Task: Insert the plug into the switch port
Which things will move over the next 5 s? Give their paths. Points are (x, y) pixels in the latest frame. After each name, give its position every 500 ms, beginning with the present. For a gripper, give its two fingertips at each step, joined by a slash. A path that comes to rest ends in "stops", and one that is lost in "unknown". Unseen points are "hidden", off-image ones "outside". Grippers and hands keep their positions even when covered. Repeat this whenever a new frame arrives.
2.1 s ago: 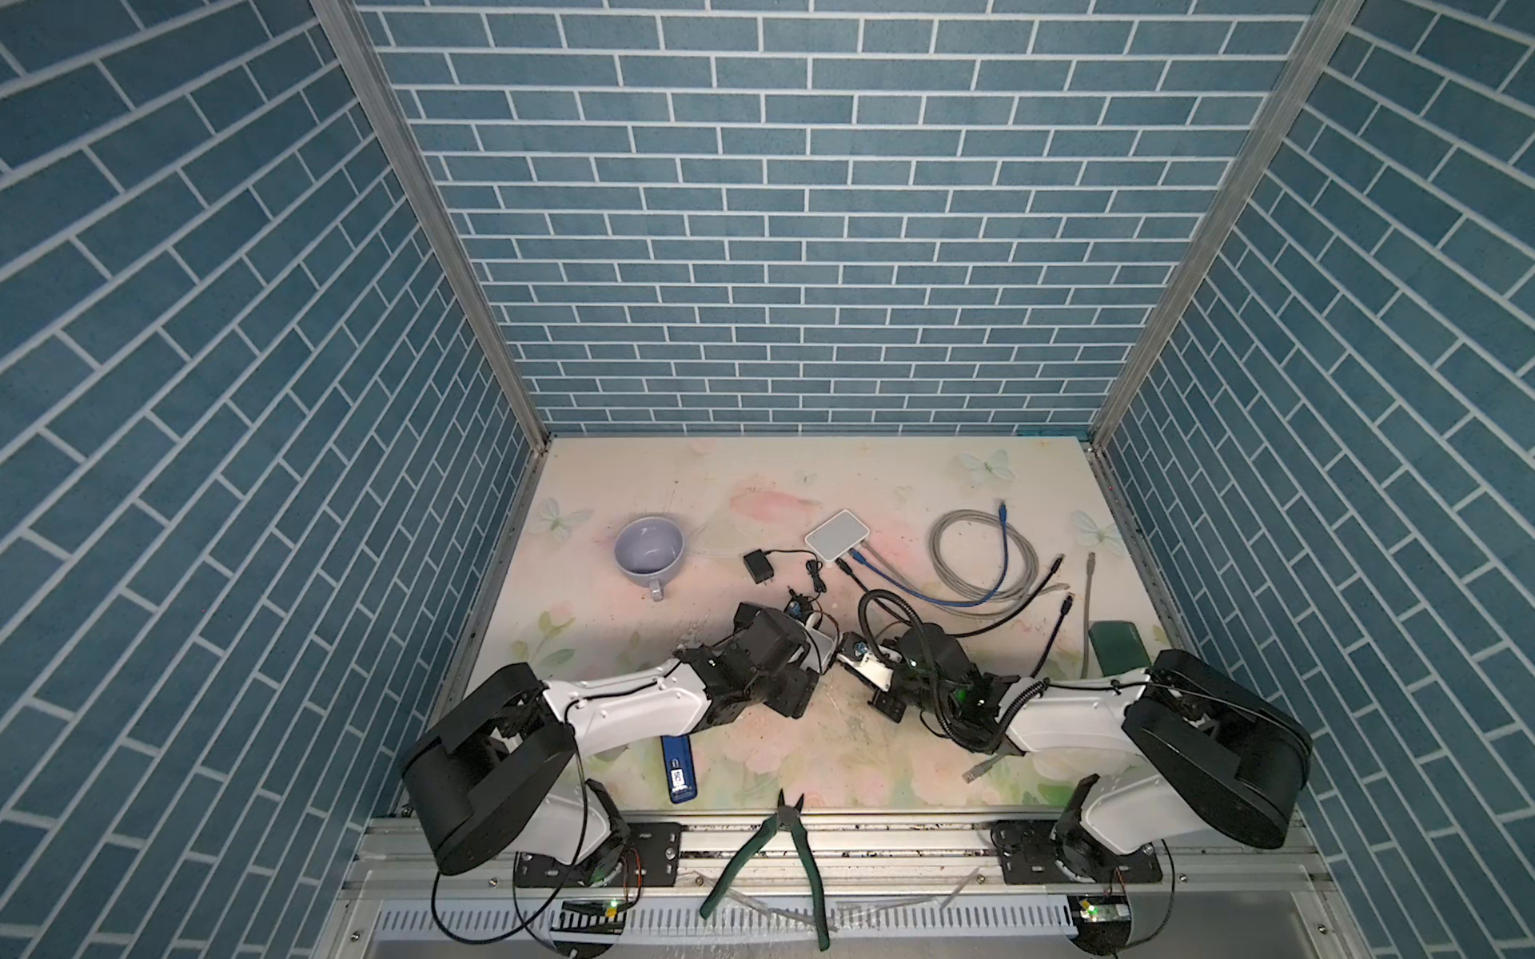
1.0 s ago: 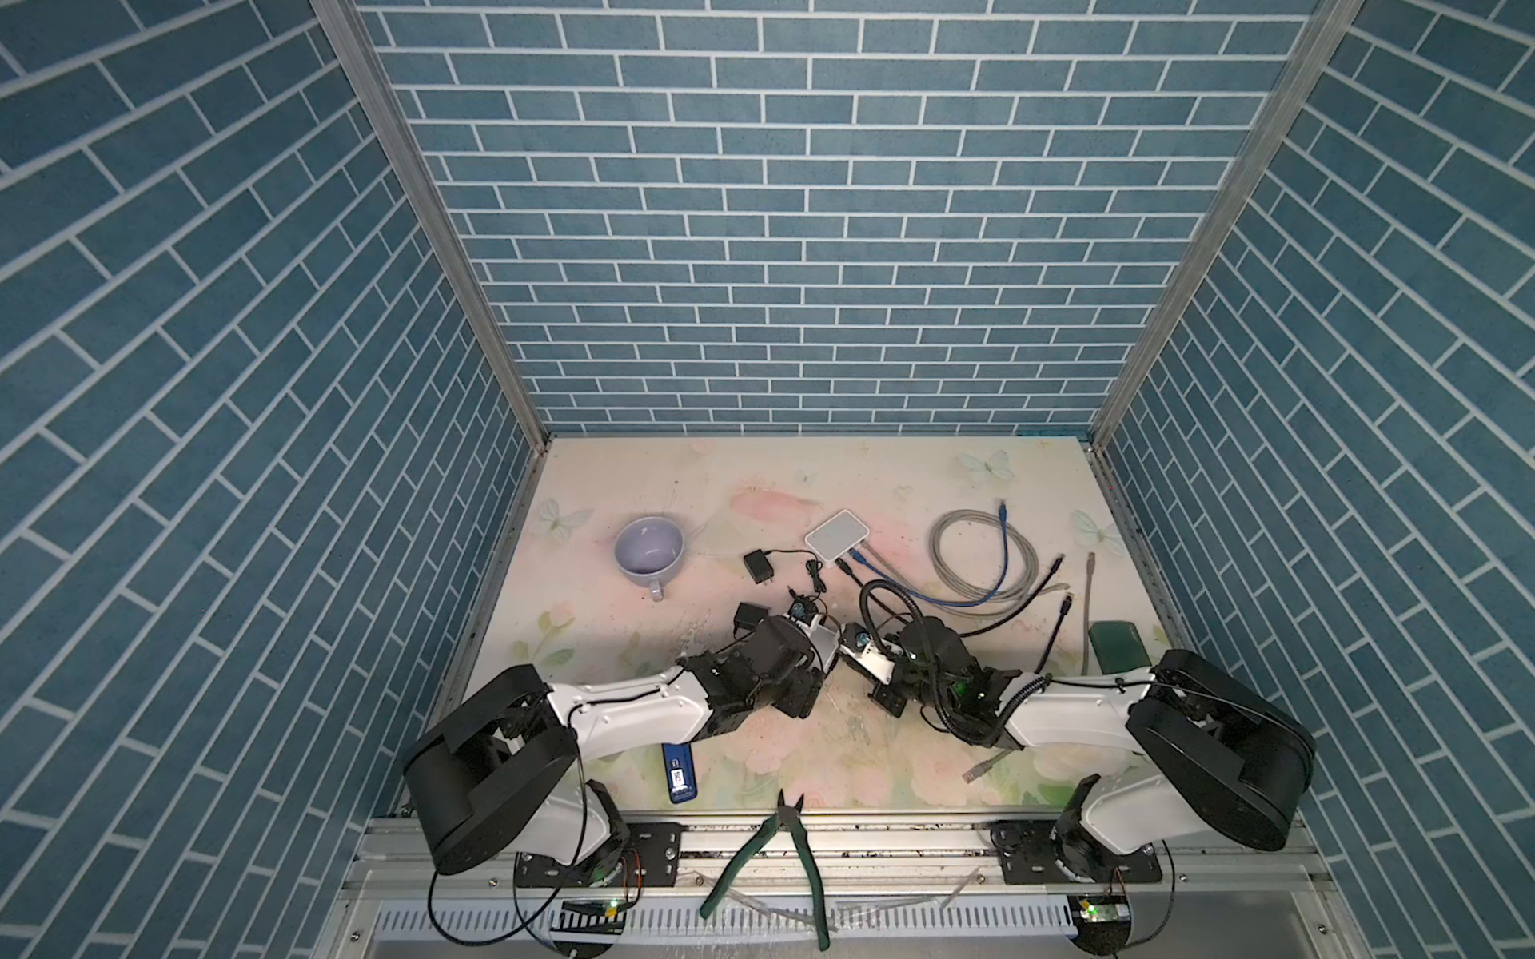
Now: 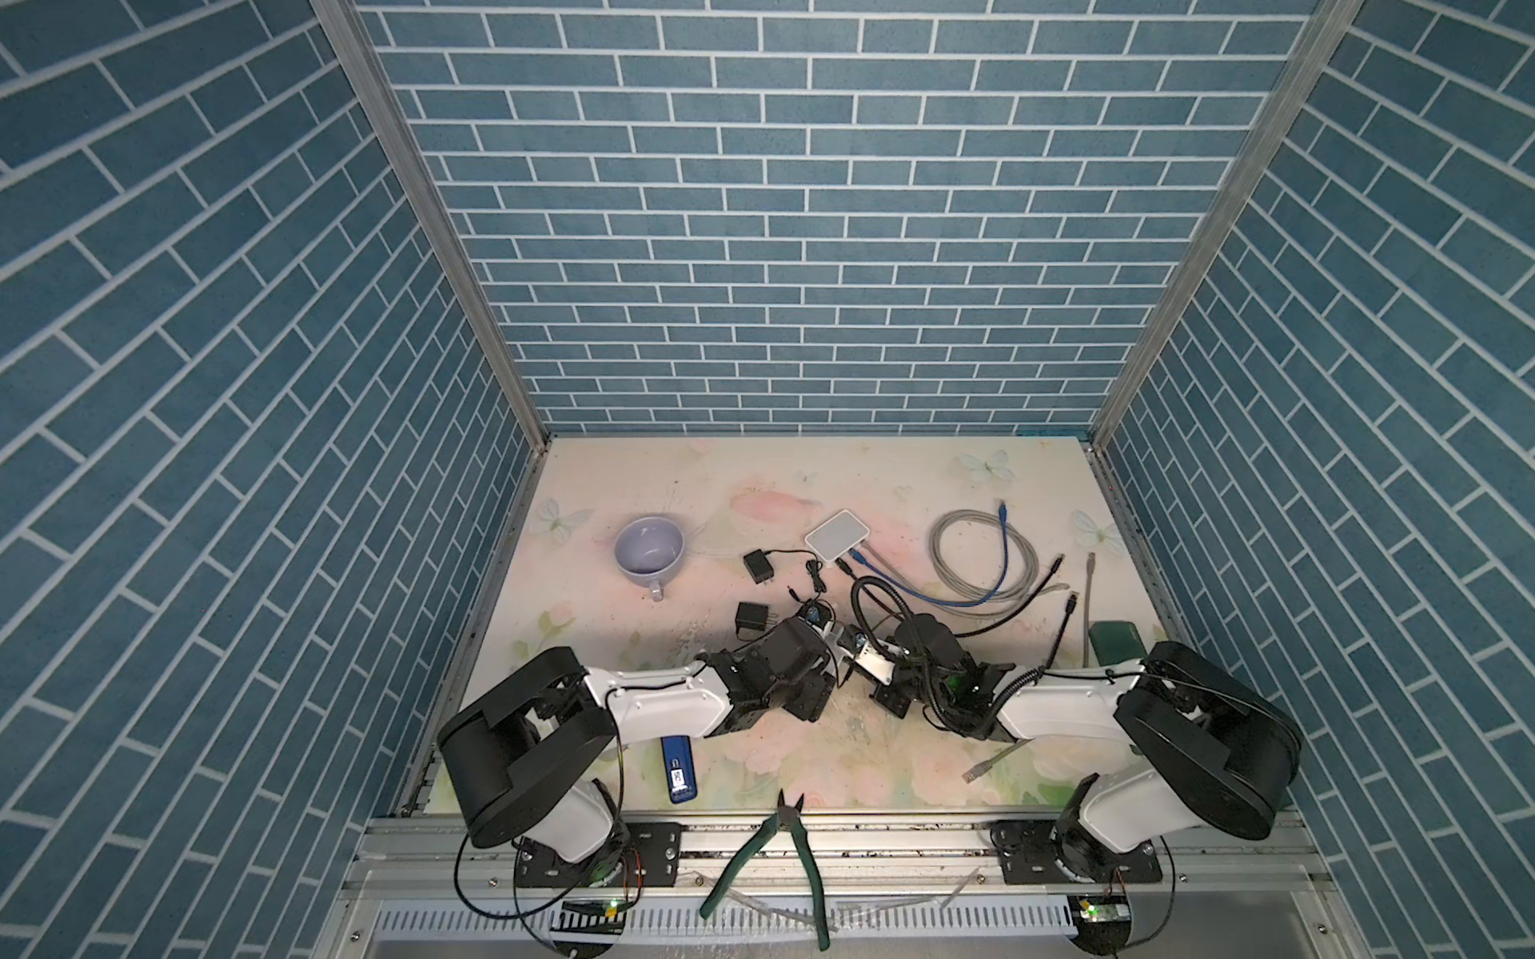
robot's left gripper: (798, 665)/(835, 689) (791, 652)/(829, 675) (785, 638)/(826, 658) (791, 656)/(830, 674) (789, 657)/(833, 678) (791, 631)/(844, 658) (778, 621)/(832, 647) (771, 632)/(824, 658) stops
robot's right gripper: (853, 666)/(856, 661) (850, 654)/(852, 648) (849, 631)/(853, 622) (876, 607)/(891, 588) (893, 621)/(908, 601) (906, 620)/(917, 598) (957, 694)/(957, 668) (997, 758)/(992, 736) (1006, 771)/(999, 749) (1000, 766)/(996, 751) (977, 747)/(977, 744)

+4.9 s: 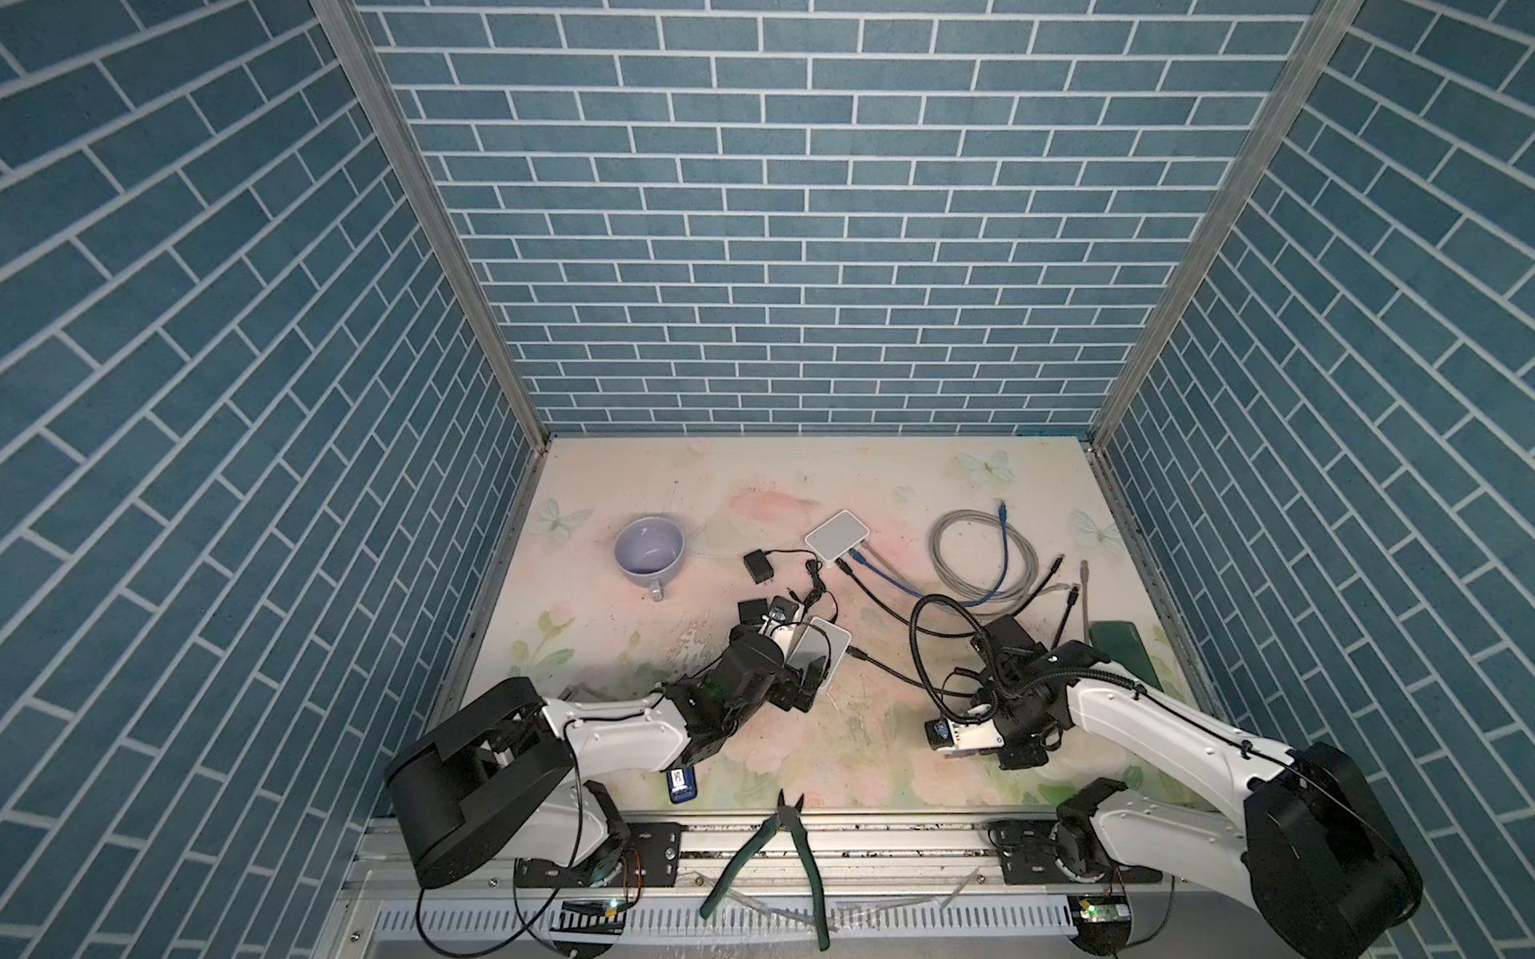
grey ethernet cable: (1063, 683) (1036, 671) (1009, 662) (998, 658) (995, 660) stops
robot's left gripper: (769, 631)/(822, 659) (779, 644)/(821, 686) (796, 647)/(824, 701) (822, 653)/(841, 693) (828, 650)/(846, 686) (841, 650)/(855, 681) (850, 669)/(854, 679) (852, 673)/(855, 681) (851, 674)/(854, 682) (849, 675)/(852, 683) (836, 657)/(850, 688)
robot's right gripper: (985, 752)/(984, 750) (930, 688)/(929, 686) (884, 674)/(884, 672) (885, 667)/(885, 665) (879, 667)/(879, 665) (876, 671)/(876, 669) (875, 673)/(875, 671) (875, 682)/(875, 672) (866, 686)/(865, 670) stops

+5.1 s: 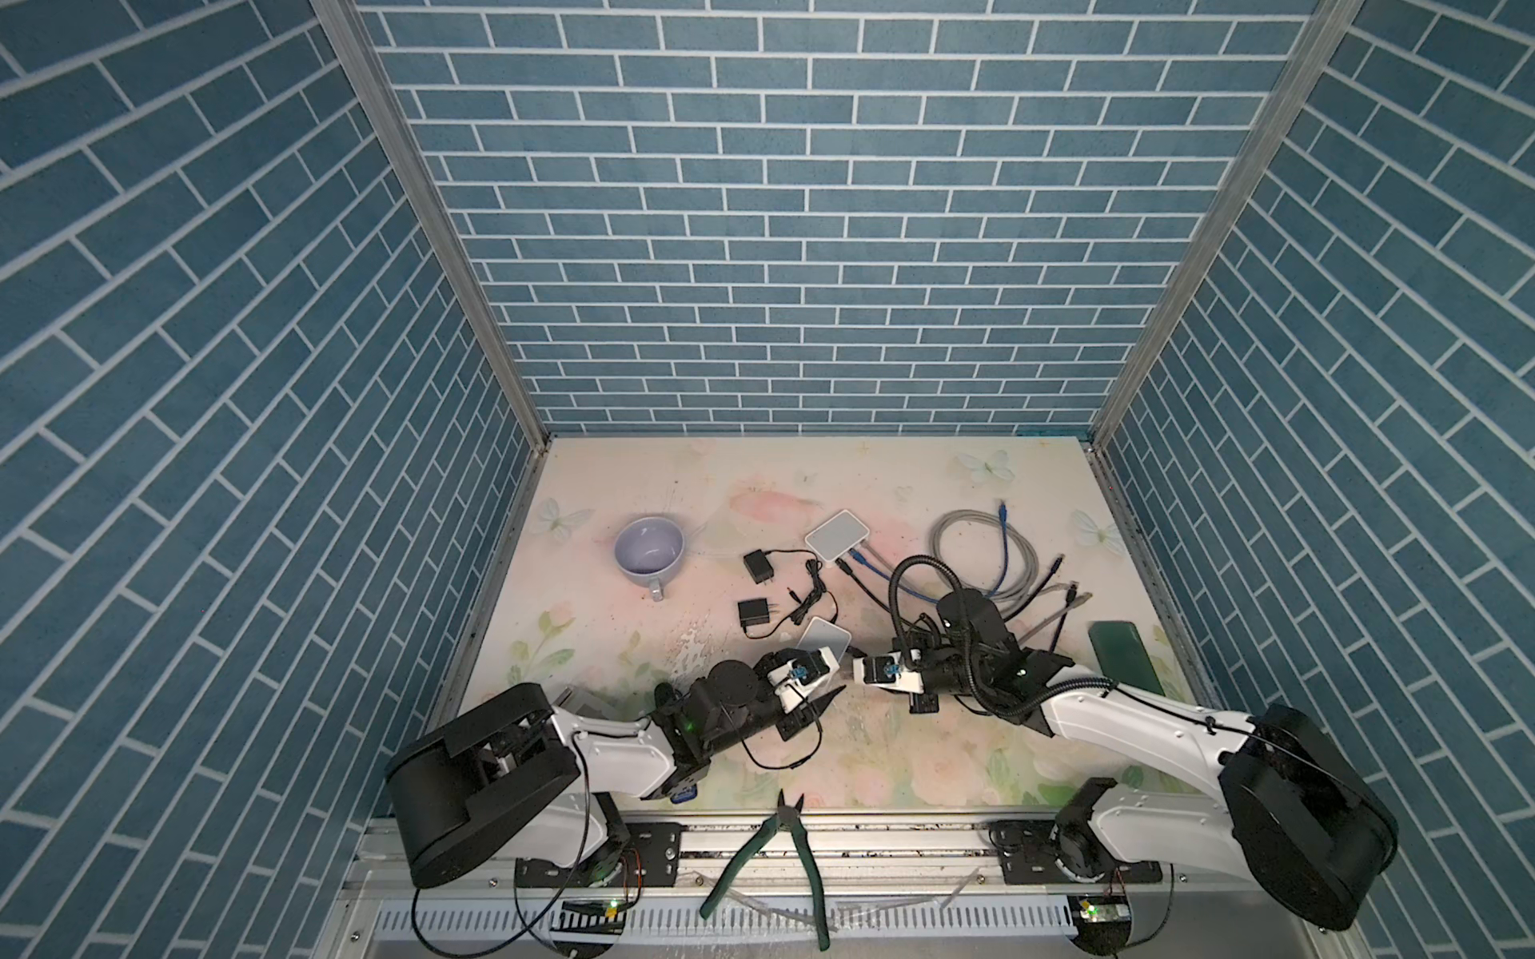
grey ethernet cable: (991, 669) (993, 671) (989, 675) (980, 681) (974, 685) (970, 686) stops
robot's left gripper: (825, 654)/(843, 687) (768, 617)/(814, 649) (752, 643)/(805, 661) (762, 646)/(812, 659) (768, 654)/(808, 659) (784, 655)/(810, 656) (787, 653)/(806, 653) stops

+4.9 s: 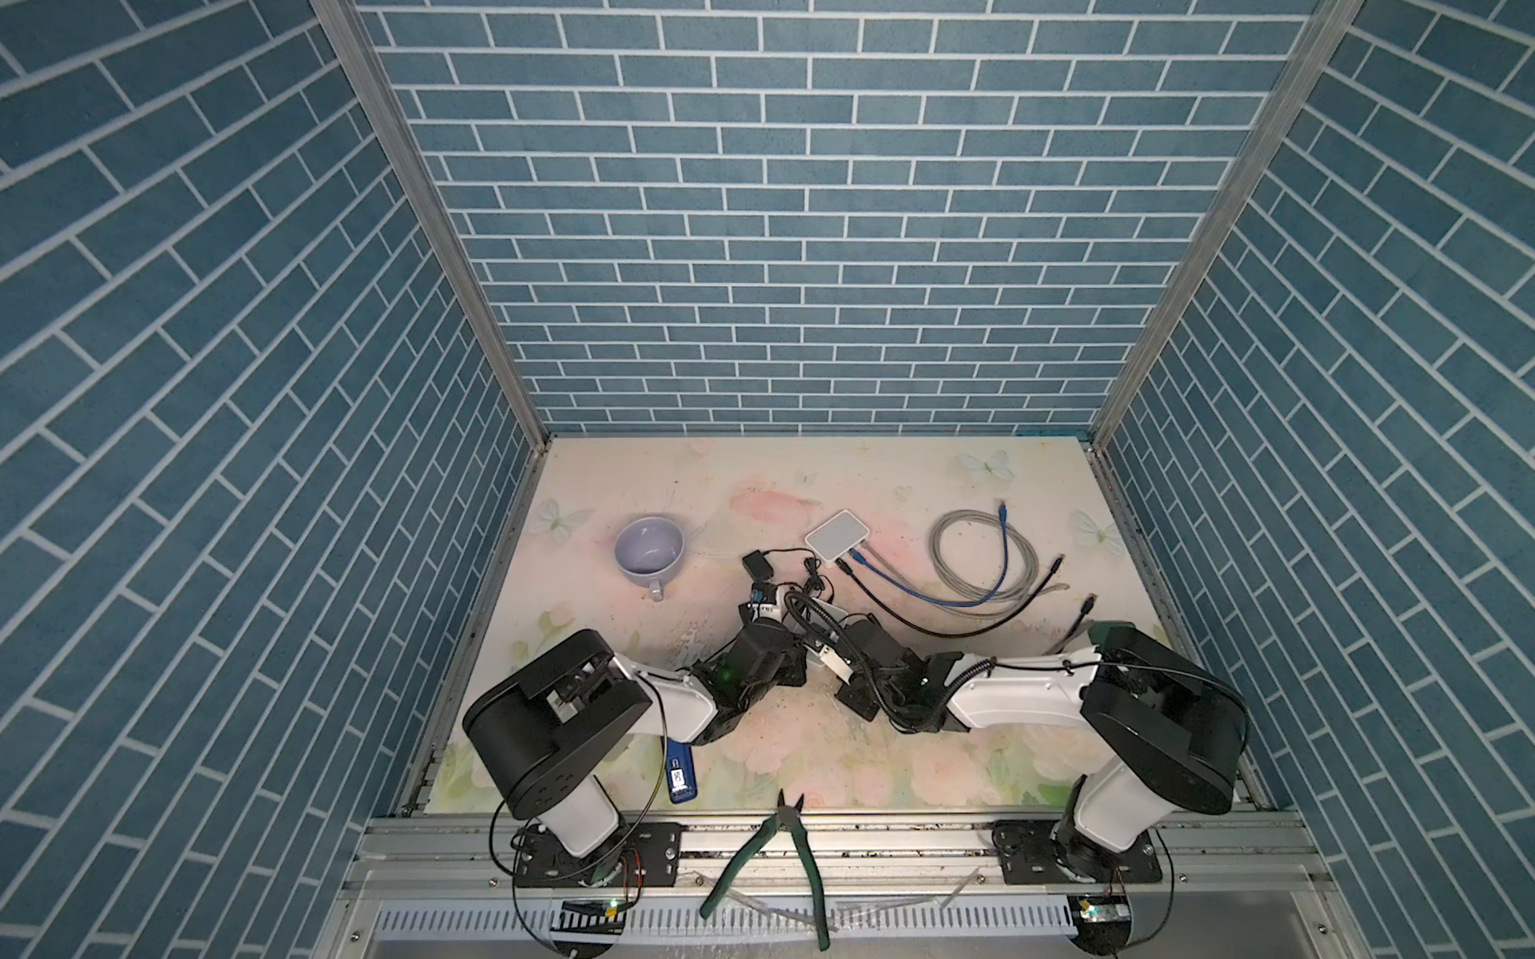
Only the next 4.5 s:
robot's left gripper: (792, 642)/(811, 643) (764, 656)/(797, 659) (757, 647)/(797, 652) (747, 643)/(792, 649) (734, 630)/(789, 637) (678, 596)/(739, 600) (585, 601)/(651, 596) (593, 596)/(656, 593) (609, 566)/(669, 568) (589, 564)/(650, 560)
robot's right gripper: (838, 670)/(841, 665) (821, 666)/(823, 661) (830, 652)/(832, 647) (831, 651)/(834, 646) (835, 646)/(849, 624) (877, 595)/(922, 556) (1003, 583)/(1062, 573) (1006, 580)/(1063, 573) (1003, 576)/(1059, 573) (1015, 571)/(1073, 574)

